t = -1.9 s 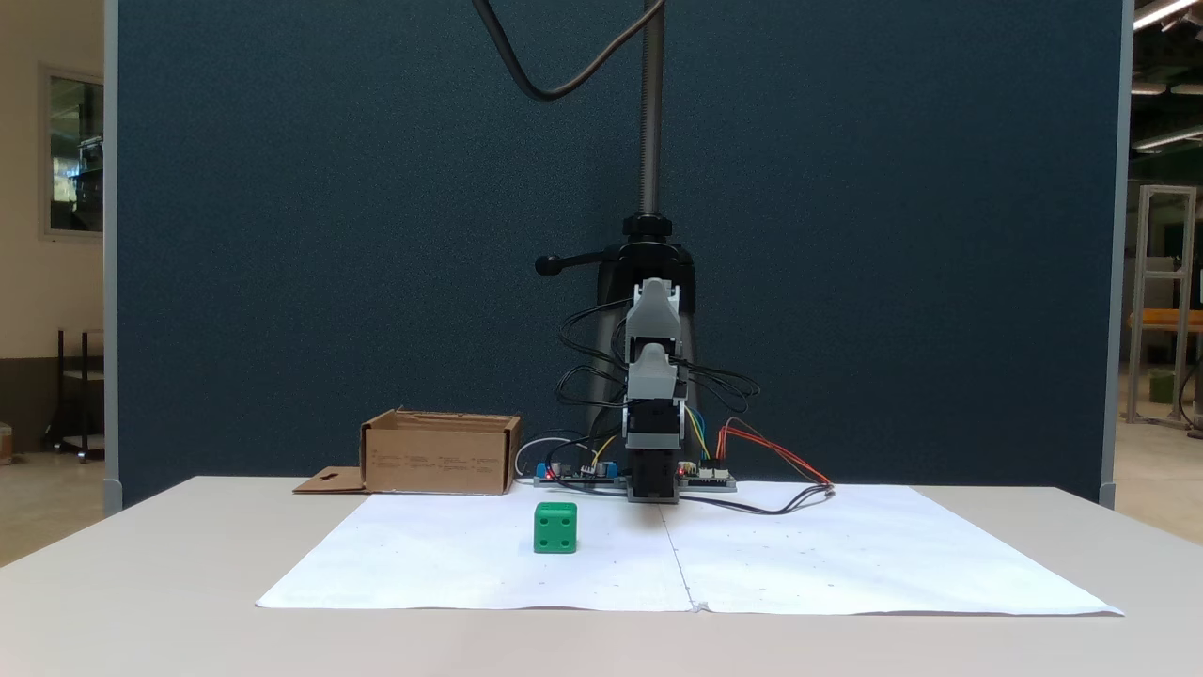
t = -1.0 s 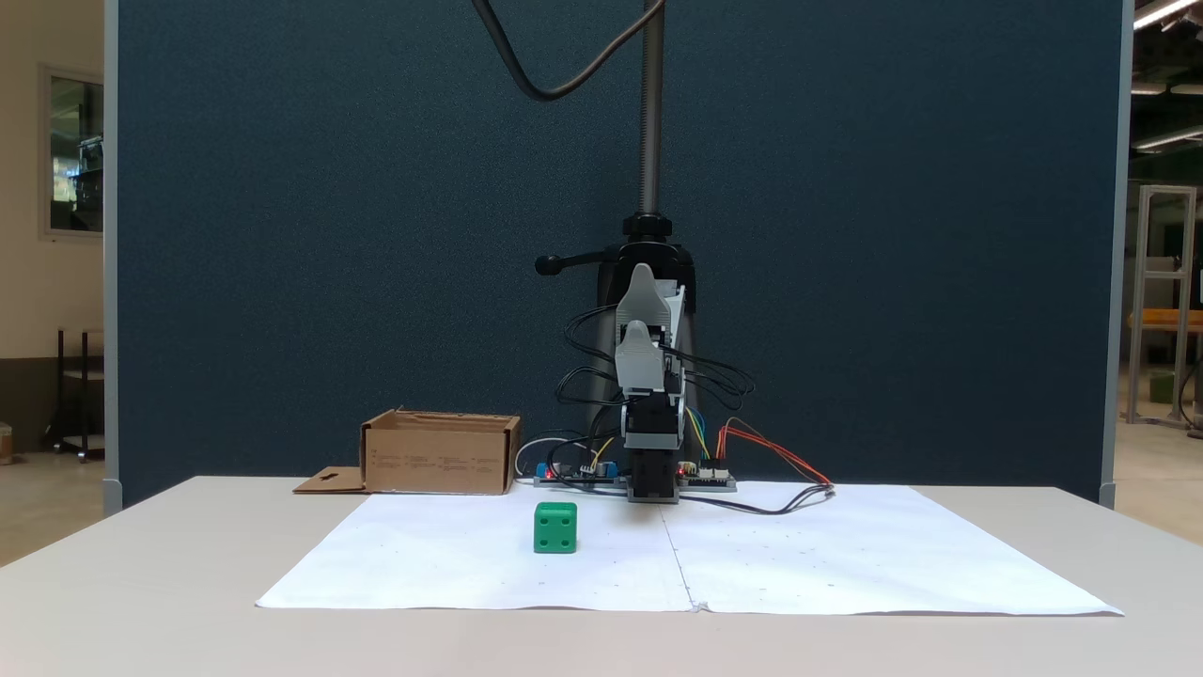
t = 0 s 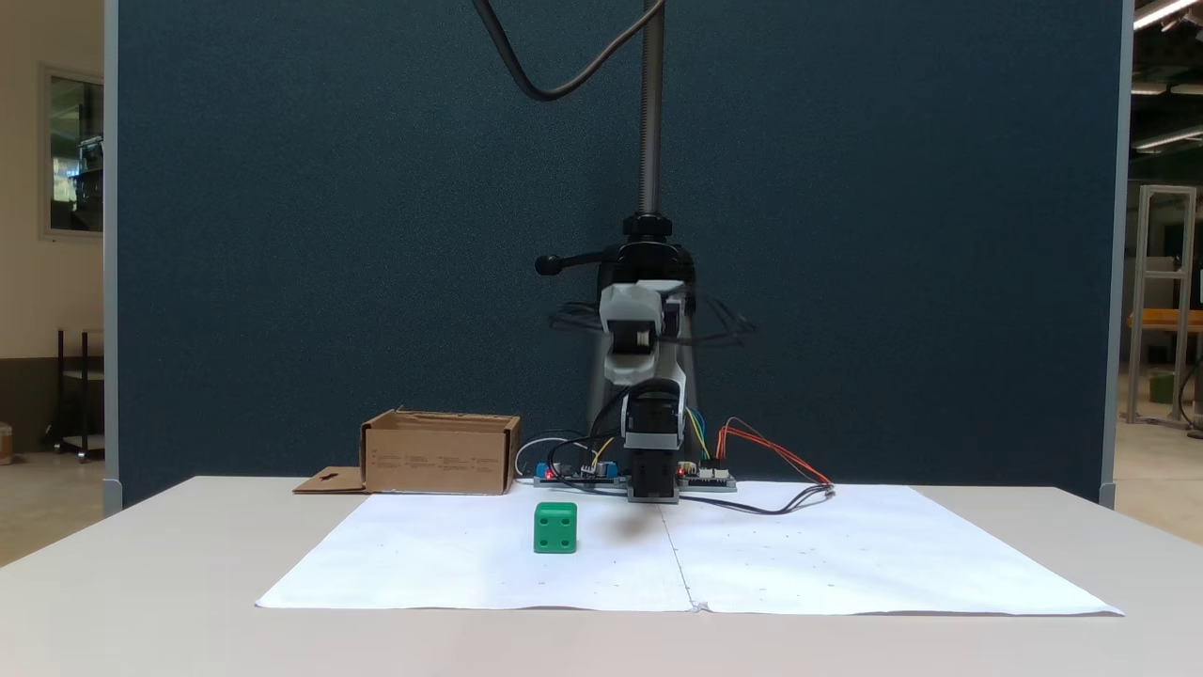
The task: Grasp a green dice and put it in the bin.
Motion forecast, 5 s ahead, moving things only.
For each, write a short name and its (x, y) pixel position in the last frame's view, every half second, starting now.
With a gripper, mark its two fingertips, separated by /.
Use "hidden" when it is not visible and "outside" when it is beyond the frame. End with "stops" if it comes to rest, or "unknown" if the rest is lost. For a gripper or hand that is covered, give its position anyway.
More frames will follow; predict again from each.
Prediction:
gray robot gripper: (617, 295)/(618, 361) (612, 326)/(621, 370) (601, 358)/(613, 383) (585, 395)/(596, 404) (572, 438)/(584, 436) (558, 466)/(572, 461) (553, 486)/(568, 481) (554, 509)/(568, 504) (549, 525)/(565, 519) (541, 536)/(562, 528) (536, 537)/(559, 529)

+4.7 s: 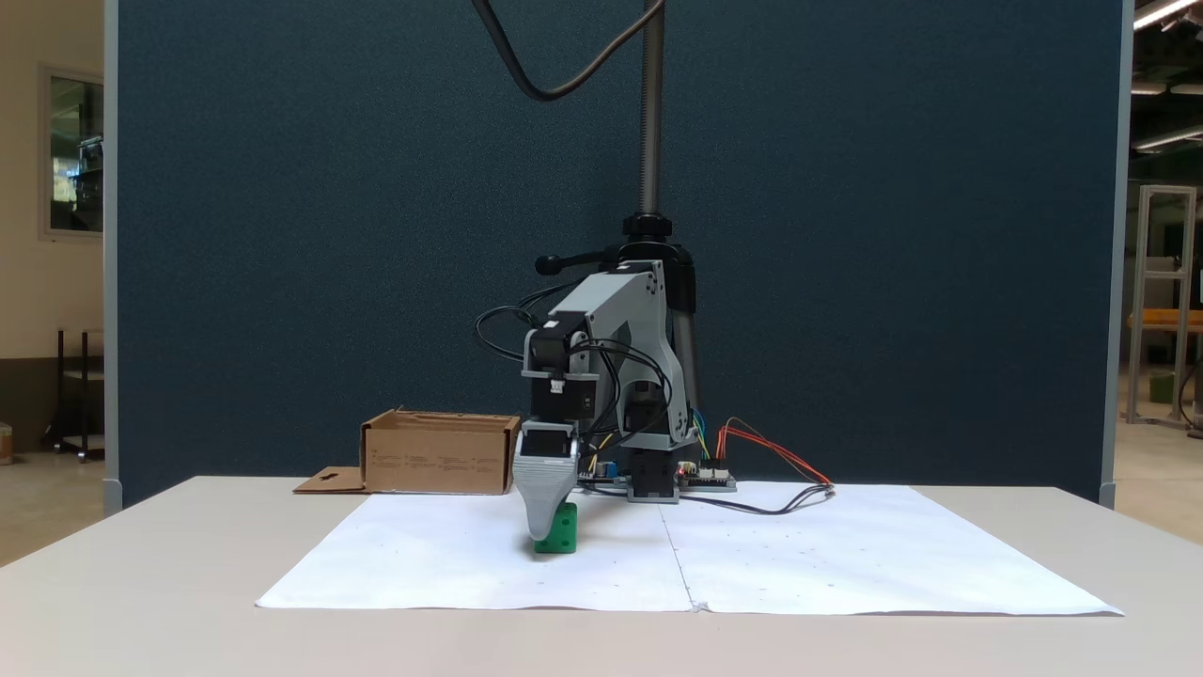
green dice: (554, 527) (551, 518) (548, 509) (545, 500) (497, 412) (442, 372) (424, 382) hidden hidden hidden hidden
gray robot gripper: (538, 540)/(560, 532) (535, 535)/(558, 527) (533, 530)/(555, 522) (530, 525)/(553, 517) (467, 427)/(503, 429) (410, 379)/(453, 391) (397, 391)/(441, 401) (388, 372)/(435, 391) (365, 322)/(415, 363) (457, 290)/(498, 354) (677, 246)/(673, 318)

